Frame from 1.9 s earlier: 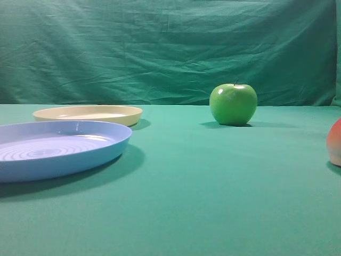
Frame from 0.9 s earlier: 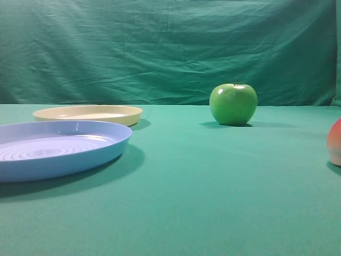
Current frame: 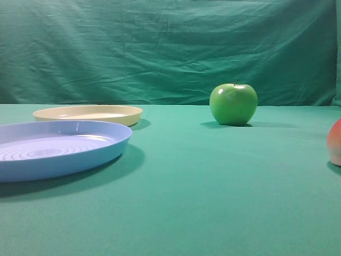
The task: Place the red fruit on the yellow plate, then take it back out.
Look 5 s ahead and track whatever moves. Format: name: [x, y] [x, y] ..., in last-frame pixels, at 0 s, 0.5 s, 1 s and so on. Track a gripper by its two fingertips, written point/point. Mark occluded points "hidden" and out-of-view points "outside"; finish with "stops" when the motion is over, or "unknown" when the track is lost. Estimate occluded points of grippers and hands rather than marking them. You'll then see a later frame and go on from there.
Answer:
red fruit: [340, 142] [340, 142] [340, 142] [340, 142] [339, 141] [281, 60] [186, 27] [123, 58] [95, 99] [90, 106] [90, 106]
black robot gripper: outside outside outside [337, 122]/[340, 117] [335, 149]/[340, 142] [270, 69]/[287, 63] [174, 33]/[195, 27] [109, 64]/[137, 58] [75, 105]/[118, 99] [114, 34]/[135, 35] outside

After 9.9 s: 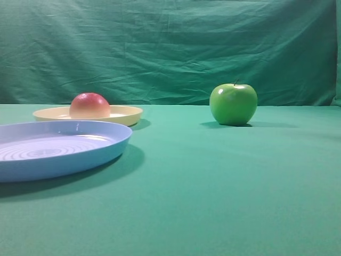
red fruit: [90, 106] [90, 106] [90, 106] [90, 106] [91, 103] [93, 97] [105, 73] [148, 1] hidden [333, 64] hidden
black robot gripper: outside outside [125, 38]/[132, 41] [94, 57]/[120, 60] [70, 77]/[110, 78] [77, 85]/[109, 82] [84, 92]/[108, 85] outside outside [314, 21]/[338, 16] [328, 134]/[340, 128]

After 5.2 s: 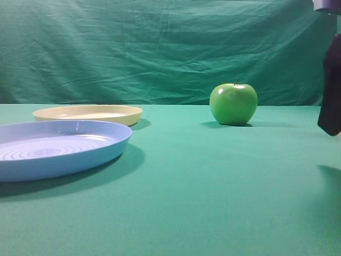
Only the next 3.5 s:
black robot gripper: [328, 134]/[340, 128] [328, 9]/[340, 5] outside outside outside outside outside outside

